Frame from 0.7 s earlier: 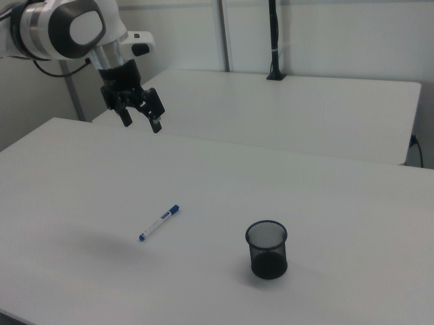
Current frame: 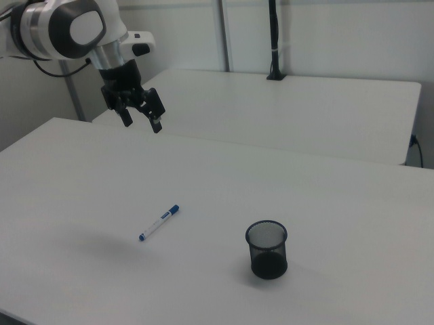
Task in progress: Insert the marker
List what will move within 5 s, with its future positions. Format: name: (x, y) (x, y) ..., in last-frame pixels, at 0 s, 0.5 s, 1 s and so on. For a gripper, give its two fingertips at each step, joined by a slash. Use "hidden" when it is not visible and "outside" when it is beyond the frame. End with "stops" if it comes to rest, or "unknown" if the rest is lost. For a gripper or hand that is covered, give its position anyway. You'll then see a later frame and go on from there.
blue and white marker: (159, 223) (159, 223) (159, 223) (159, 223) (160, 223) (161, 223) (197, 211) (241, 196) (270, 192) (272, 207) (273, 222)
gripper: (159, 131)/(132, 125) (159, 133)/(132, 127) (173, 165)/(142, 164) (187, 200)/(162, 195) (178, 213)/(161, 208) (175, 217)/(169, 215) (190, 185)/(186, 183) (250, 154)/(245, 153) (283, 180)/(277, 179) (283, 197)/(278, 196) (284, 206)/(276, 204)

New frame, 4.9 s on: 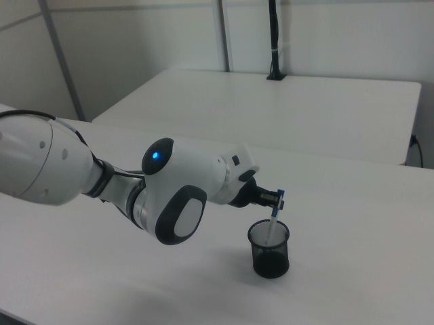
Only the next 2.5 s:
blue and white marker: (273, 220) (272, 229) (271, 237) (270, 241) stops
gripper: (282, 205)/(277, 204) (294, 204)/(269, 197) (276, 178)/(250, 167) (212, 138)/(189, 127) (166, 137)/(143, 127) (161, 136)/(133, 130)

